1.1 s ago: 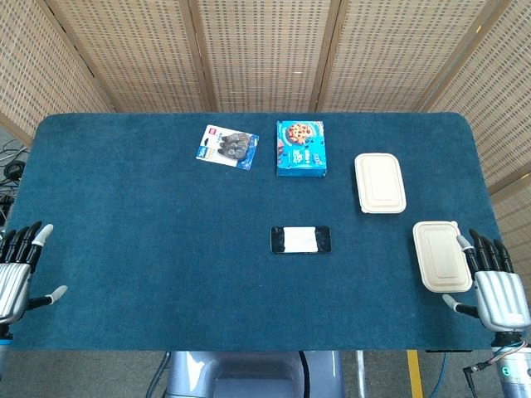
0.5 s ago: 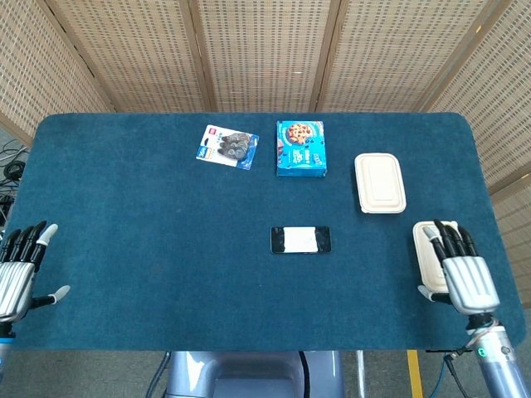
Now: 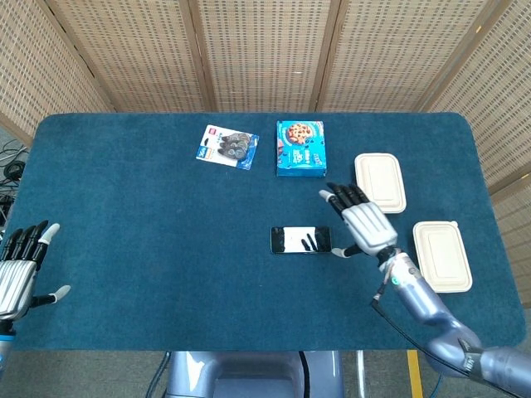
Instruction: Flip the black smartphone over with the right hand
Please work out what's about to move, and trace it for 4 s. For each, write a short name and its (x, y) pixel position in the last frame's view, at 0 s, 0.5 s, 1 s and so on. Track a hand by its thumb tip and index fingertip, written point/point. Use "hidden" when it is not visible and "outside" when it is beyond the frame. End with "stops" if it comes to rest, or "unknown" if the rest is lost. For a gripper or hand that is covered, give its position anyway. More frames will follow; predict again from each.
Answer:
black smartphone with blue back: (300, 240) (300, 240) (300, 240) (300, 240) (300, 240) (293, 239) (276, 231) (277, 225) (286, 228)
right robot hand: (334, 250)/(321, 192) (283, 247)/(274, 204) (280, 256)/(272, 218) (281, 257)/(275, 220) (280, 255)/(276, 223) (274, 254)/(269, 222) (257, 244)/(252, 210) (278, 244)/(279, 197) (326, 240)/(325, 192)

